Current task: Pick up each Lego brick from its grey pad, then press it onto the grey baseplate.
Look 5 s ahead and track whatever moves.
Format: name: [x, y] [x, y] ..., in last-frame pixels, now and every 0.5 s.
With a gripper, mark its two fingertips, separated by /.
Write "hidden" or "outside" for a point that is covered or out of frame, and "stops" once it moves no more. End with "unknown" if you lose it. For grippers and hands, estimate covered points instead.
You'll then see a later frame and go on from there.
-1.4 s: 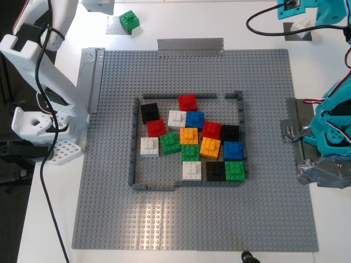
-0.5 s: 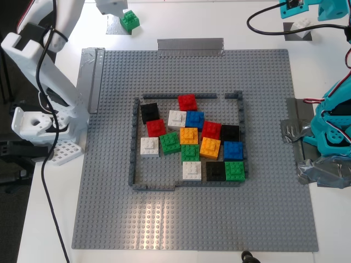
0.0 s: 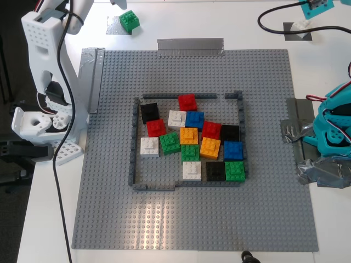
green Lego brick: [129, 21] [129, 21] [129, 21] [129, 21] [129, 22] [129, 22] [130, 21] [132, 18] [134, 14] hidden hidden
white Lego brick: [301, 28] [301, 28] [301, 28] [301, 28] hidden hidden hidden hidden [307, 22] [293, 34] [271, 53]
robot's left gripper: [342, 0]/[342, 0] [335, 13]/[335, 13] [327, 20]/[320, 14] [323, 16]/[311, 8] [310, 22]/[299, 14] [309, 25]/[298, 17] [308, 23]/[299, 16] [308, 23]/[304, 20] [310, 27]/[306, 25] [312, 11]/[309, 8] [282, 46]/[277, 44]
robot's right gripper: [124, 7]/[124, 7] [121, 14]/[121, 13] [123, 19]/[119, 9] [131, 25]/[127, 15] [134, 22]/[130, 11] [131, 20]/[127, 9] [130, 22]/[127, 12] [130, 22]/[129, 18] [129, 14]/[129, 10] [138, 33]/[141, 29] [142, 78]/[147, 77]

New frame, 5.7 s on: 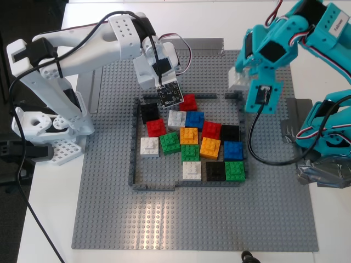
white Lego brick: [239, 79] [240, 99] [233, 107] [224, 109] [221, 113] [219, 116] [218, 116] [217, 117] [216, 118] stops
robot's left gripper: [246, 74]/[241, 73] [247, 98]/[242, 98] [236, 104]/[231, 104] [228, 106]/[223, 105] [224, 107]/[219, 106] [220, 114]/[215, 113] [218, 114]/[213, 112] [218, 114]/[213, 113] [215, 118]/[210, 116] stops
robot's right gripper: [167, 88]/[172, 87] [162, 97]/[167, 95] [161, 103]/[166, 102] [162, 108]/[168, 107] [163, 108]/[172, 107] [162, 106]/[172, 104] [169, 100]/[179, 97] [165, 90]/[176, 86] [142, 61]/[142, 61] [122, 52]/[122, 52] [114, 41]/[114, 41]

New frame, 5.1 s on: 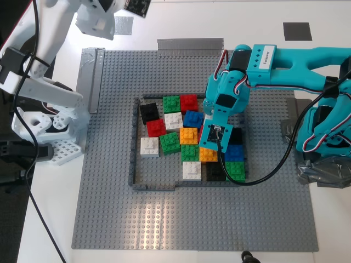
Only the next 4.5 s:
robot's left gripper: [214, 120]/[209, 118] [213, 117]/[208, 115] [210, 115]/[206, 114] [210, 115]/[206, 114] [211, 116]/[203, 113] [212, 112]/[203, 109] [220, 69]/[219, 68] [306, 17]/[306, 17] [342, 20]/[342, 20] [327, 34]/[327, 34]
robot's right gripper: [112, 38]/[113, 38] [113, 21]/[113, 20] [110, 11]/[110, 11] [100, 3]/[101, 3] [96, 4]/[96, 4] [96, 9]/[96, 9] [98, 15]/[98, 14] stops

